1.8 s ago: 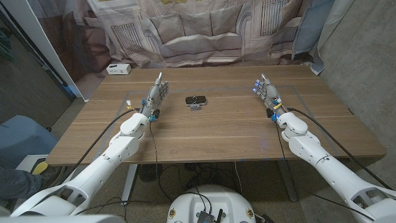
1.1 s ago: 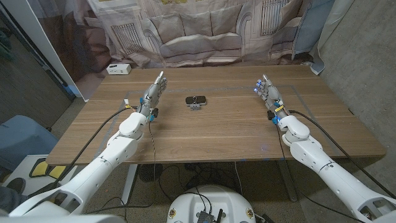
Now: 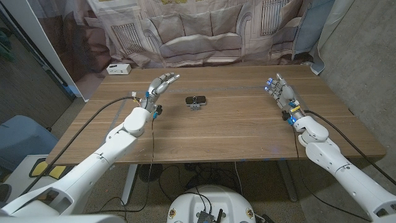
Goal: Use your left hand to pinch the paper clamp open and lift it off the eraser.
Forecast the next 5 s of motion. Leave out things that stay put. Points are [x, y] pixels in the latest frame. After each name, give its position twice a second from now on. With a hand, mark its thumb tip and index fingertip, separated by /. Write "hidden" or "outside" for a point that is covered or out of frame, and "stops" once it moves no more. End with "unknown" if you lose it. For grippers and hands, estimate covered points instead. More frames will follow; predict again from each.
left robot hand: [179, 76]/[173, 74] [181, 75]/[174, 70] [182, 75]/[174, 67] [182, 77]/[175, 66] [184, 79]/[176, 66] [185, 81]/[179, 68] [187, 83]/[182, 71] [187, 86]/[184, 73] [186, 90]/[186, 76] [186, 93]/[188, 79] [187, 97]/[190, 83]

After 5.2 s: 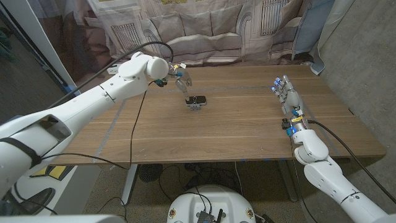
left robot hand: [188, 99]/[191, 85] [189, 102]/[192, 89] [191, 103]/[193, 91] [192, 104]/[194, 93] [193, 105]/[195, 94] [194, 106]/[196, 96] stops

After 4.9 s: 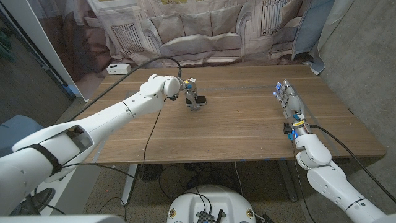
gray binder clip: [195, 105] [195, 105] [196, 106] [196, 107] [197, 105] [196, 103] [197, 101] [199, 100] [200, 98] [200, 95] [200, 94]
left robot hand: [195, 107]/[196, 98] [196, 106]/[196, 99] [196, 106]/[196, 100] [196, 106]/[197, 100] [197, 104]/[198, 98] [196, 101]/[198, 96] [197, 99]/[198, 94] [199, 98]/[200, 92] [199, 96]/[201, 90] [199, 94]/[201, 87] [200, 92]/[202, 86]

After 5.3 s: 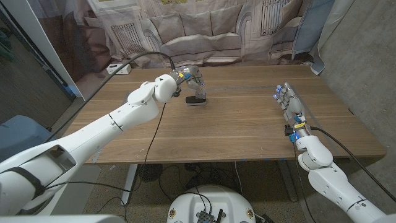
gray binder clip: [200, 94] [200, 95] [200, 96] [200, 96] [201, 96] [202, 96] [205, 97] [207, 98] [208, 99] [211, 101] [213, 104]
left robot hand: [200, 92]/[202, 86] [200, 93]/[202, 87] [200, 93]/[202, 87] [200, 94]/[202, 87] [201, 94]/[203, 88] [202, 94]/[203, 88] [204, 95]/[205, 89] [206, 96]/[206, 90] [207, 97]/[208, 91] [210, 100]/[210, 93] [212, 103]/[213, 96]

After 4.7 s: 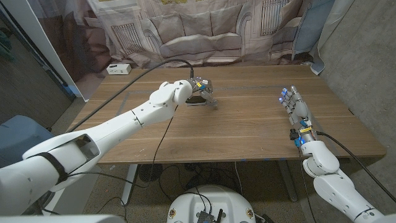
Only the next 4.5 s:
left robot hand: [212, 101]/[212, 94] [212, 105]/[213, 97] [214, 107]/[215, 99] [215, 107]/[216, 97] [217, 101]/[217, 87] [220, 93]/[215, 79] [222, 85]/[212, 74] [213, 77]/[204, 72] [196, 74]/[192, 73] [180, 73]/[181, 77]
right robot hand: [293, 86]/[285, 89] [293, 87]/[285, 90] [293, 87]/[285, 90] [293, 87]/[285, 90] [292, 86]/[284, 90] [292, 86]/[284, 89] [292, 86]/[283, 87] [287, 84]/[278, 85] [280, 82]/[271, 85] [275, 82]/[267, 86]

